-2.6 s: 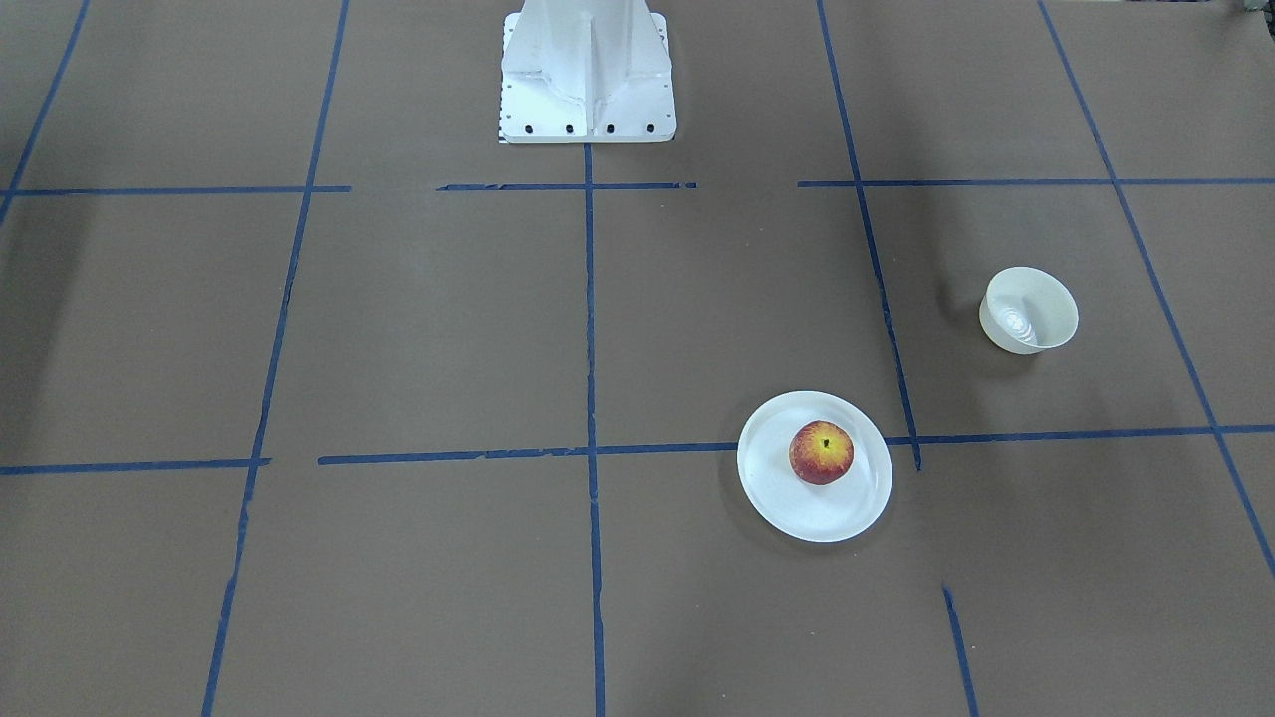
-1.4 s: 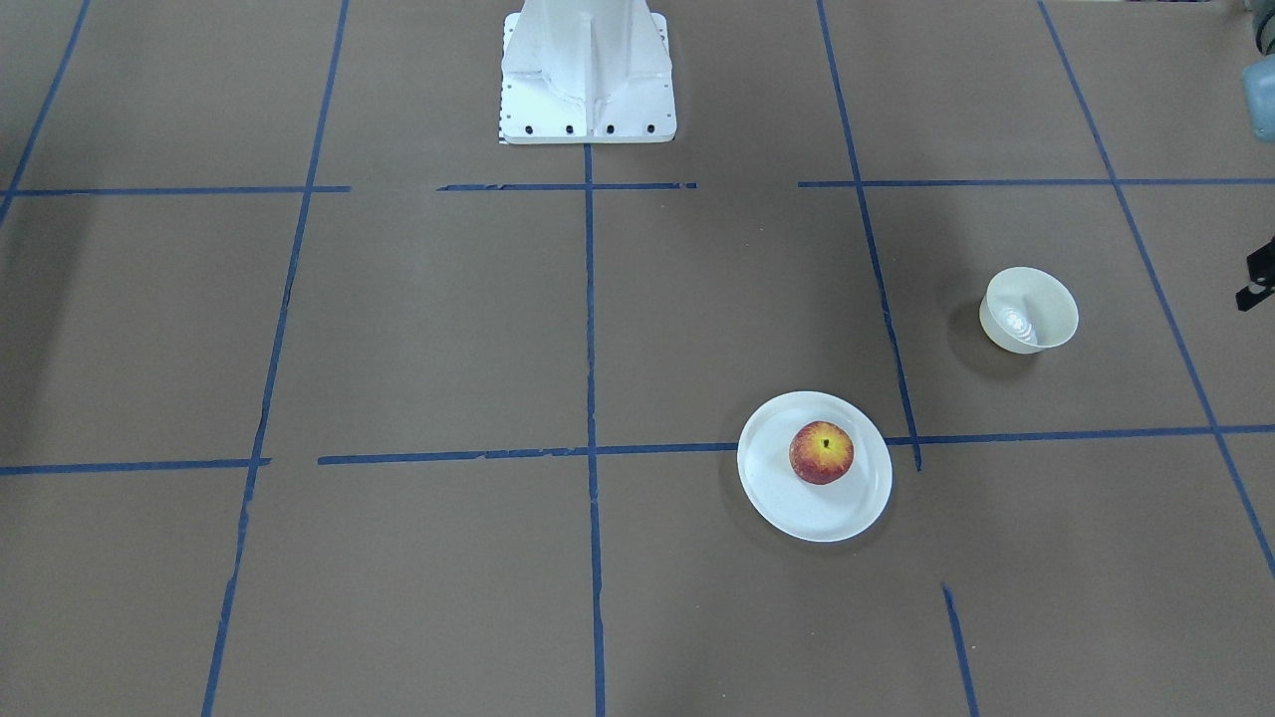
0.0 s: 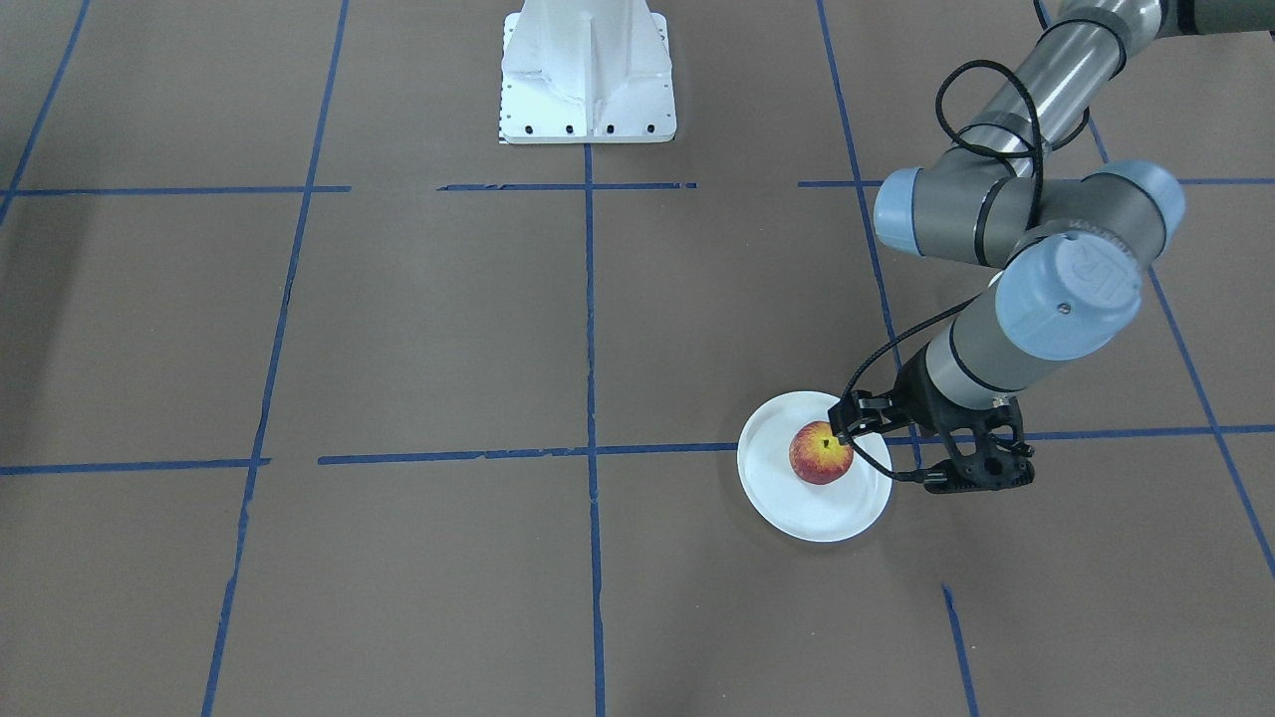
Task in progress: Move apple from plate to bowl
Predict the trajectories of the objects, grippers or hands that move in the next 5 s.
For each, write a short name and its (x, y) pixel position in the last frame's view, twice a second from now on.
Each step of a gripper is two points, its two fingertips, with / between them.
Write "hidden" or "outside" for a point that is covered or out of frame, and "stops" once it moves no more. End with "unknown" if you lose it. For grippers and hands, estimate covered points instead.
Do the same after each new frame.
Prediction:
red-yellow apple: (821, 452) (821, 452) (821, 452) (821, 452) (821, 452) (869, 415) (917, 377) (995, 328) (1046, 304) stops
robot's left gripper: (919, 436)/(843, 441) (872, 437)/(799, 443) (854, 443)/(784, 450) (850, 452)/(781, 460) (845, 455)/(777, 463) (861, 459)/(806, 462) (932, 394)/(872, 393) (1018, 324)/(962, 323) (1068, 308)/(1014, 309) (1076, 317)/(1025, 319) (1063, 312)/(1014, 313)

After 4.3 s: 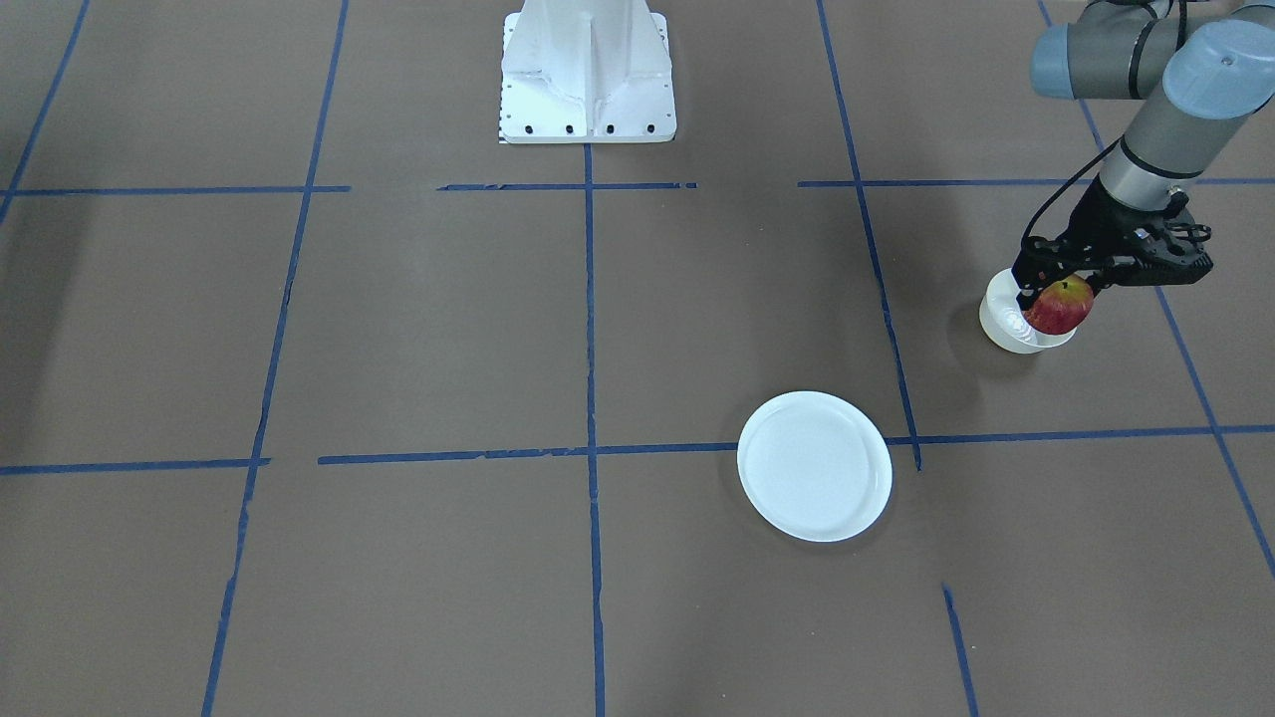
red-yellow apple: (1058, 303) (1049, 302) (1039, 296) (1031, 283) (1025, 295) stops
robot's left gripper: (1075, 309)/(1023, 311) (1069, 318)/(1019, 319) (1055, 300)/(1006, 300) (1048, 288)/(1000, 287) (1057, 287)/(993, 286) (1053, 285)/(988, 282) (1112, 301)/(1039, 292) (1262, 317)/(1172, 307) outside/(1273, 285) outside outside

